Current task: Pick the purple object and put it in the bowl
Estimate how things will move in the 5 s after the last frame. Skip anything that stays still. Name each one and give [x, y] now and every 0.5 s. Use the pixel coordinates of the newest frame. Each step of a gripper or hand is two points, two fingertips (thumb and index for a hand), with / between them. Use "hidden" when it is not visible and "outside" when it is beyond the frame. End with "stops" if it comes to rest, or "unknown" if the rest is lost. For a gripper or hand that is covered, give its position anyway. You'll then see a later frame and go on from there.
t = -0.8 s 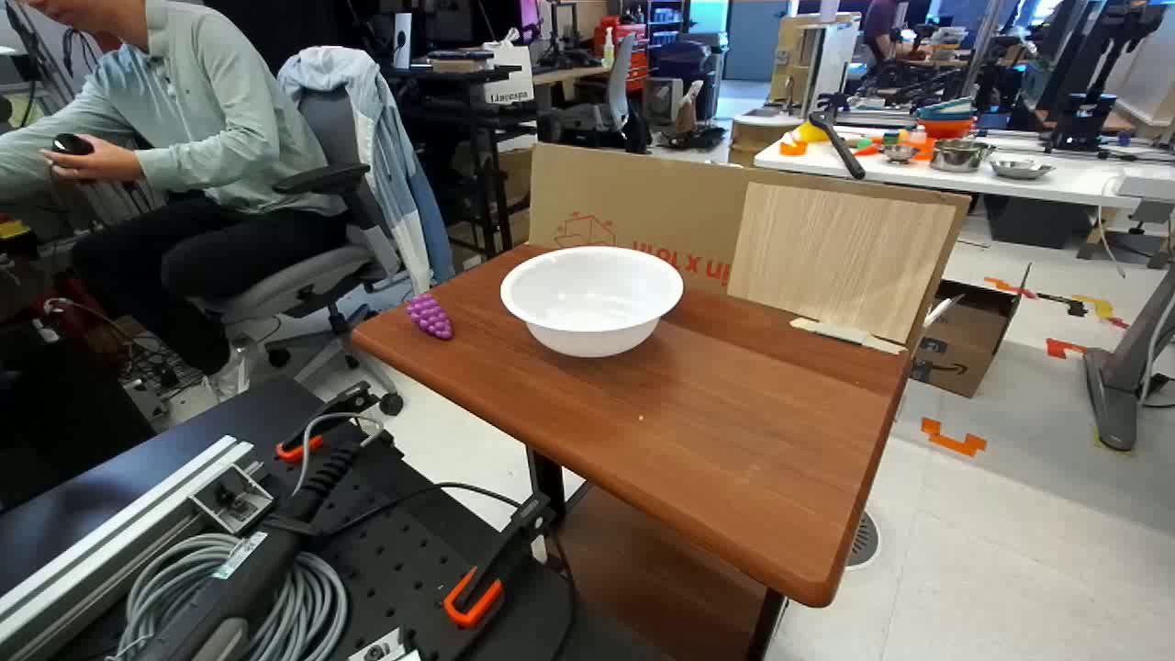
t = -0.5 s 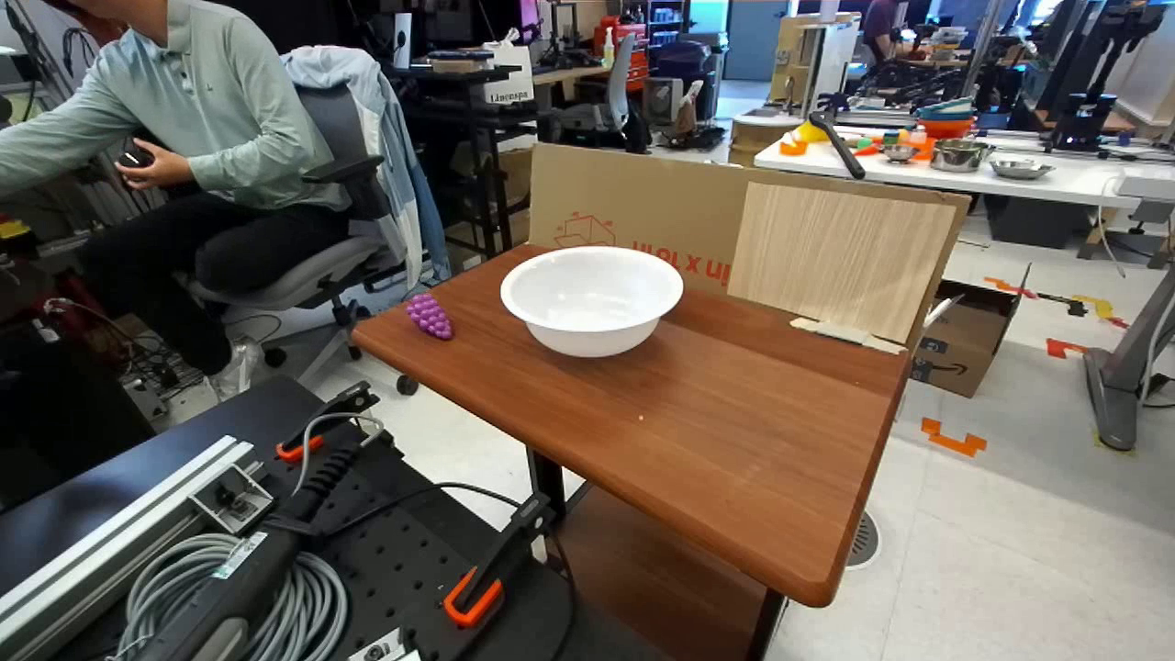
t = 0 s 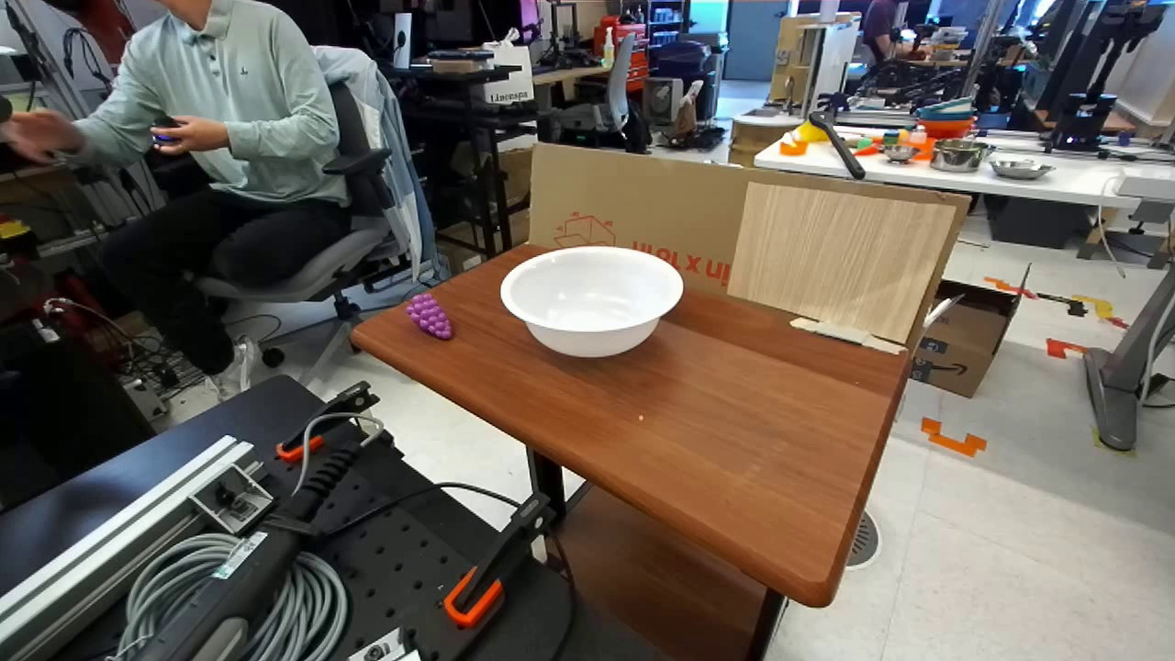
hand on the left: [9, 121]/[2, 132] [142, 121]/[131, 129] [160, 117]/[150, 125] [170, 114]/[161, 122] [174, 115]/[167, 124] [173, 112]/[165, 120] [173, 109]/[163, 116] [174, 113]/[165, 120] [178, 116]/[169, 123] stops
hand on the right: [173, 118]/[151, 132] [159, 109]/[140, 122] [168, 107]/[150, 118] [177, 106]/[161, 116] [182, 106]/[167, 117] [183, 99]/[169, 111] [184, 94]/[171, 107] [186, 98]/[172, 110] [190, 103]/[176, 116] stops
gripper: outside outside outside outside outside/[407, 2] [501, 3]/[403, 46] [491, 14]/[409, 60] [455, 91]/[383, 129] [451, 167]/[378, 198] [443, 223]/[371, 251] [457, 251]/[393, 281]

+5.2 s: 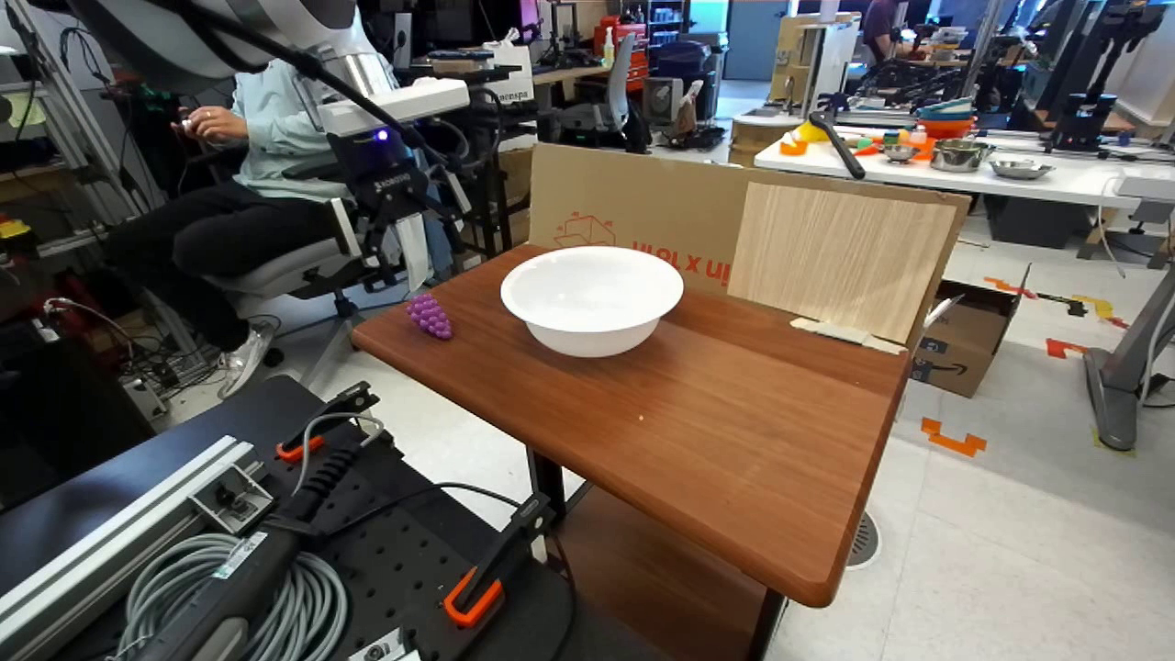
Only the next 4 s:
purple toy grapes: [428, 316] [428, 316] [428, 316] [432, 313] [445, 289] [523, 221] [617, 231] [614, 257] [611, 297]
gripper: [459, 252]/[398, 281] [452, 257]/[392, 285] [462, 287]/[402, 312] [458, 310]/[423, 324] [457, 288]/[426, 301] [552, 217]/[515, 234] [648, 229]/[605, 246] [634, 248]/[596, 264] [634, 261]/[581, 282]

